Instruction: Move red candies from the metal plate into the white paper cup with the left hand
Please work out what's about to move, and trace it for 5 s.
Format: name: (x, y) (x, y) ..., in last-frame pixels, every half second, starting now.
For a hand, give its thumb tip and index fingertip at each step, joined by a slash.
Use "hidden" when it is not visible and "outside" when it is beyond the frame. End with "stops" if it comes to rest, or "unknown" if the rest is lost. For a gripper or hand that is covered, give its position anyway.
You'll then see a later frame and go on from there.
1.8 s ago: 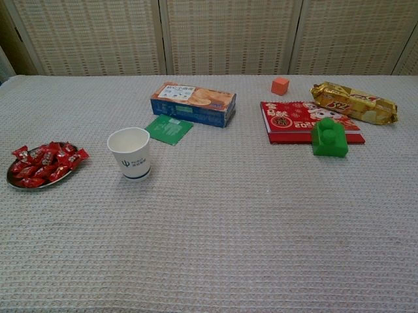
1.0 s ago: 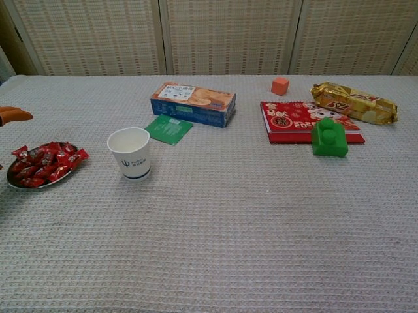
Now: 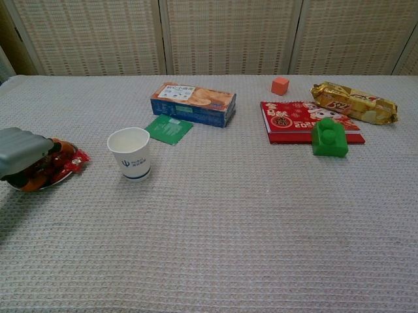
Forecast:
red wrapped candy: (29, 183) (25, 184) (33, 191) (39, 195) stops
red wrapped candy: (61, 160) (60, 159) (55, 159) (48, 150) (57, 135) (91, 128) (132, 135) hidden hidden hidden (132, 155)
left robot hand: (46, 178)/(74, 154) (48, 174)/(66, 154) (48, 164)/(59, 154) (43, 148)/(51, 143) (54, 132)/(60, 127) (88, 124)/(94, 119) (129, 130)/(135, 125) (140, 134)/(148, 131) (137, 134)/(153, 119) (120, 144)/(152, 113) (118, 153)/(154, 109)

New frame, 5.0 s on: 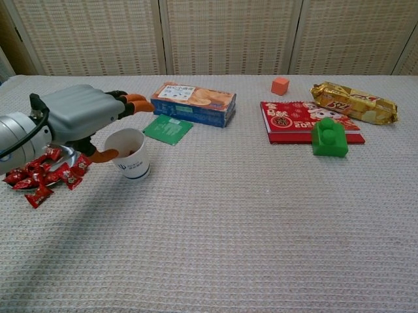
white paper cup: (128, 153) (131, 153) (130, 153) (133, 154) (121, 138) (111, 125) (107, 123) stops
left robot hand: (118, 153)/(154, 109) (118, 155)/(154, 110) (117, 164)/(150, 129) (123, 157)/(146, 134) (114, 141)/(134, 118) (105, 129)/(124, 104) (97, 130)/(123, 94) (46, 174)/(83, 129) (19, 206)/(61, 157) (25, 195)/(62, 146) (27, 175)/(56, 131)

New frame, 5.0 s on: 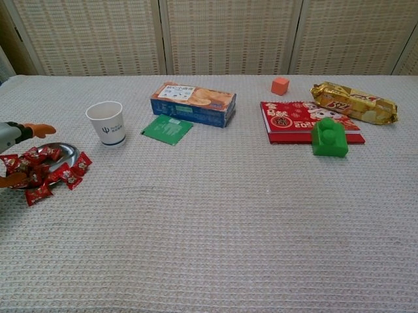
red wrapped candy: (38, 173) (41, 171) (44, 170) (45, 170) (43, 170) (41, 168) (42, 162) (67, 129) (102, 106) (118, 106) (141, 118)
left robot hand: (27, 175)/(56, 131) (35, 179)/(57, 149) (37, 177)/(56, 160) (39, 177)/(55, 165) (38, 178)/(51, 166) (38, 176)/(48, 163) (41, 168)/(47, 156) (66, 134)/(72, 123) (101, 111)/(106, 101) (114, 108)/(117, 101) (115, 107)/(118, 103)

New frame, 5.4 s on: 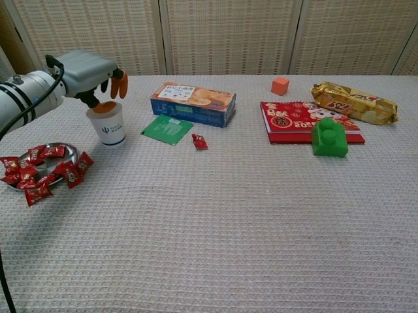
red wrapped candy: (200, 142) (200, 142) (200, 142) (200, 142) (200, 142) (191, 147) (161, 114) (116, 100) (111, 112) (112, 116) (112, 116)
left robot hand: (116, 104)/(122, 98) (151, 134)/(180, 95) (167, 155)/(187, 129) (185, 153)/(201, 131) (191, 154)/(203, 137) (188, 152)/(193, 144) (158, 118)/(163, 112) (114, 105)/(117, 97) (103, 112)/(115, 94) (89, 129)/(109, 101) (67, 171)/(95, 136)

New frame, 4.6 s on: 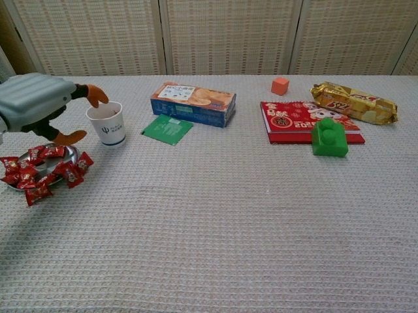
round metal plate: (42, 166) (42, 166) (42, 166) (41, 166) (36, 167) (34, 167) (32, 167) stops
red wrapped candy: (82, 164) (82, 164) (82, 164) (83, 166) (84, 169) (86, 172) (82, 177) (76, 178) (76, 153) (96, 114) (112, 102)
red wrapped candy: (70, 174) (70, 174) (70, 173) (66, 173) (65, 173) (67, 174) (63, 176) (55, 176) (56, 152) (78, 115) (95, 105)
left robot hand: (86, 133)/(107, 102) (62, 181)/(91, 144) (75, 182)/(101, 151) (69, 184)/(91, 159) (65, 185)/(84, 165) (69, 185)/(85, 169) (72, 185)/(80, 174) (70, 183)/(73, 174) (71, 157)/(73, 149) (91, 119)/(92, 111) (107, 108)/(110, 101)

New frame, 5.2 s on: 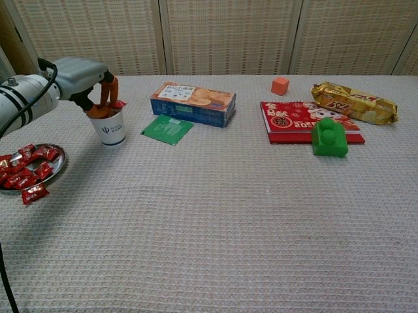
red wrapped candy: (116, 104) (108, 114) stops
red wrapped candy: (99, 108) (103, 115) stops
red wrapped candy: (35, 193) (35, 193) (35, 193) (35, 193) (35, 193) (26, 197) (26, 186) (54, 139) (89, 104) (102, 107) (104, 115)
left robot hand: (109, 111)/(113, 104) (115, 108)/(127, 91) (48, 171)/(70, 151) (14, 204)/(42, 179) (31, 203)/(59, 179) (30, 204)/(51, 185) (33, 192)/(43, 180) (61, 144)/(66, 136) (96, 109)/(99, 102) (109, 107)/(118, 90) (112, 108)/(131, 76)

